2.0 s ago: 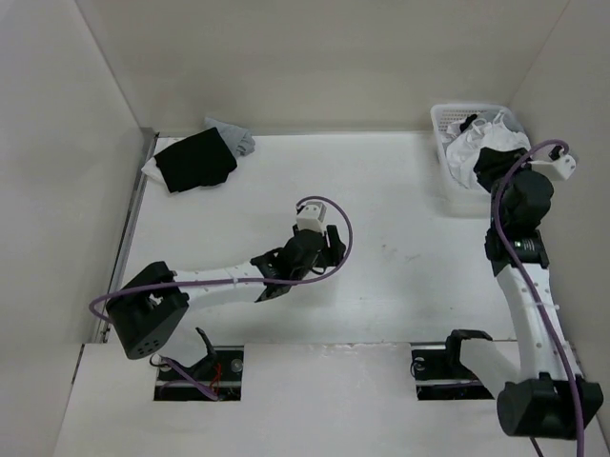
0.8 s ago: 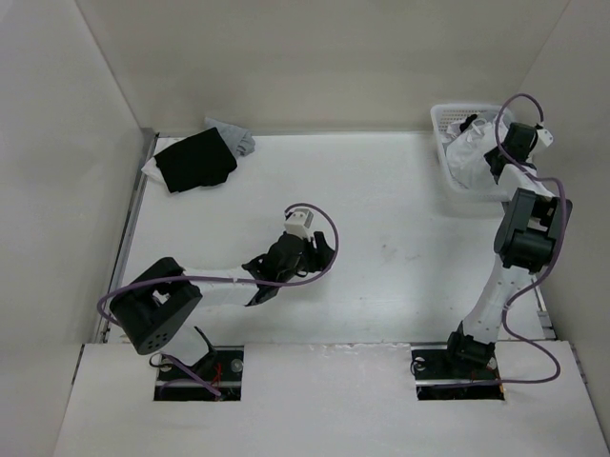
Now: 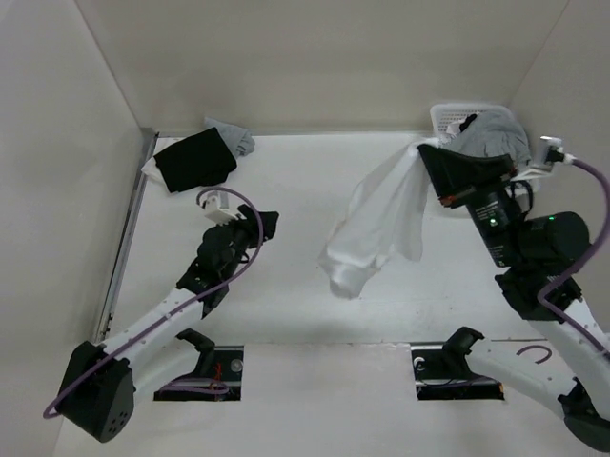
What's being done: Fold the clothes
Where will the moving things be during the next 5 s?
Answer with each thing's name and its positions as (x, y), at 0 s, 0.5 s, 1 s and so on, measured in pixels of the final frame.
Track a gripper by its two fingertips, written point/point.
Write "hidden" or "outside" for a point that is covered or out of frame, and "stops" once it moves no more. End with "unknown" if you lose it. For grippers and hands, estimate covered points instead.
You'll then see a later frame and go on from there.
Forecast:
white tank top: (378, 221) (327, 250) (326, 250) (324, 247) (322, 243) (322, 246) (324, 243) (325, 237) (350, 257) (353, 258) (349, 254)
robot's left gripper: (263, 217)/(276, 213) (263, 244)/(274, 240) (310, 273)/(322, 275) (333, 287)/(338, 289) (257, 254)/(262, 252) (276, 281)/(285, 280) (300, 272)/(303, 272) (267, 186)/(269, 184) (236, 249)/(242, 240) (279, 266)/(294, 262) (297, 253)/(308, 253)
robot's right gripper: (421, 140)/(421, 140) (360, 195)/(366, 199) (370, 266)/(377, 269) (376, 257)/(377, 257) (376, 248)/(376, 248) (376, 281)/(382, 284) (377, 272)/(377, 272) (386, 139)/(386, 139) (370, 297)/(370, 297) (379, 288)/(379, 288) (380, 288)/(380, 288)

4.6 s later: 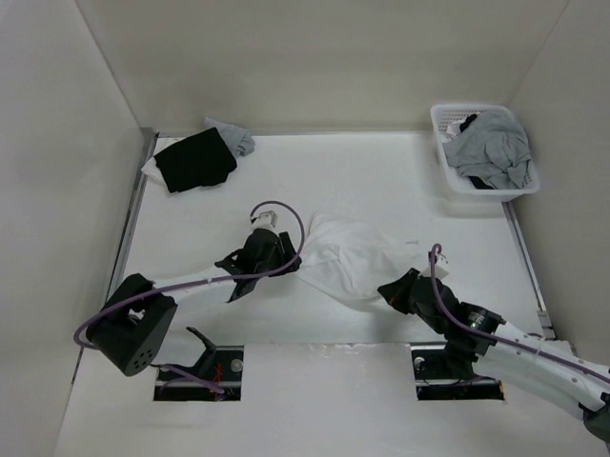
white tank top: (354, 258) (348, 253) (342, 249) (326, 228) (313, 211) (321, 224) (329, 236) (323, 245) (302, 242) (310, 195) (316, 160)
robot's left gripper: (286, 261)/(301, 259) (300, 257)/(311, 258) (288, 232)/(290, 232) (221, 104)/(223, 103) (244, 250)/(248, 248) (253, 271)/(263, 267) (267, 275)/(270, 274) (247, 217)/(249, 216) (215, 167)/(217, 166) (226, 111)/(227, 109) (247, 175)/(248, 173)
robot's right gripper: (379, 288)/(379, 288) (381, 286)/(381, 286) (386, 264)/(386, 264) (398, 85)/(398, 85) (373, 282)/(373, 282) (373, 290)/(373, 290) (376, 304)/(376, 304) (374, 269)/(374, 269) (408, 201)/(408, 201) (363, 107)/(363, 107) (371, 184)/(371, 184)

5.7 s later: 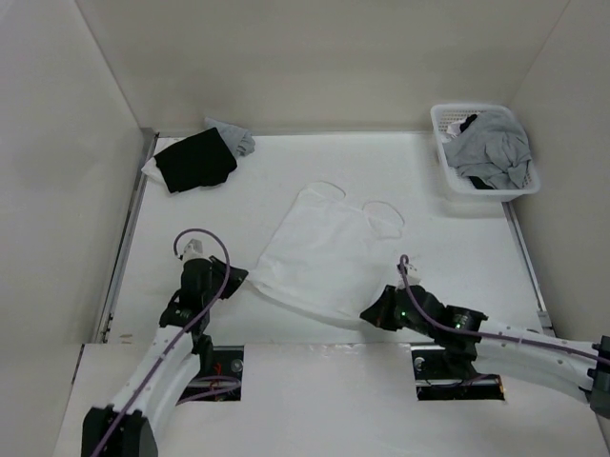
white tank top: (325, 257) (330, 240) (337, 212) (343, 215) (344, 216) (341, 218) (322, 220) (320, 220) (320, 224) (313, 253) (313, 272)
robot's left gripper: (244, 272)/(245, 270) (254, 233)/(256, 232) (290, 155)/(292, 153) (283, 172)/(289, 167) (272, 216)/(280, 210) (276, 210)/(277, 208) (256, 234)/(257, 232) (257, 235)/(258, 234) (255, 236)/(257, 234) (224, 213)/(226, 212) (250, 224)/(251, 223)
robot's right gripper: (361, 314)/(361, 314) (380, 271)/(380, 271) (404, 202)/(404, 202) (411, 198)/(415, 202) (393, 242)/(396, 244) (379, 267)/(387, 272) (366, 257)/(372, 262) (368, 250)/(372, 253) (372, 252)/(372, 252) (388, 254)/(388, 254) (382, 233)/(382, 233)

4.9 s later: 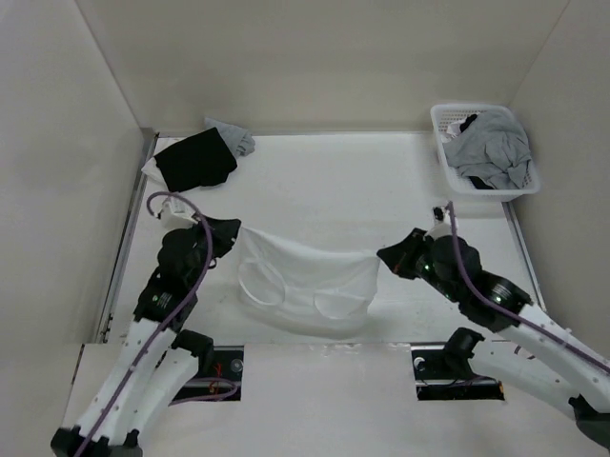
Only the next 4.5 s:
white tank top: (306, 283) (318, 262) (321, 255) (321, 260) (321, 261) (332, 259) (343, 254) (334, 254) stops
robot's left gripper: (237, 221)/(239, 219) (260, 209)/(261, 208) (256, 241)/(257, 240) (253, 262)/(256, 259) (245, 265)/(250, 261) (249, 261)/(254, 256) (260, 256)/(265, 252) (260, 252)/(266, 249) (256, 254)/(261, 250) (271, 254)/(280, 251)
robot's right gripper: (379, 250)/(379, 250) (381, 218)/(381, 218) (385, 251)/(385, 251) (379, 283)/(380, 283) (380, 270)/(387, 275) (389, 254)/(389, 254) (385, 228)/(385, 228) (318, 240)/(319, 240) (315, 242)/(317, 242) (406, 238)/(413, 243)

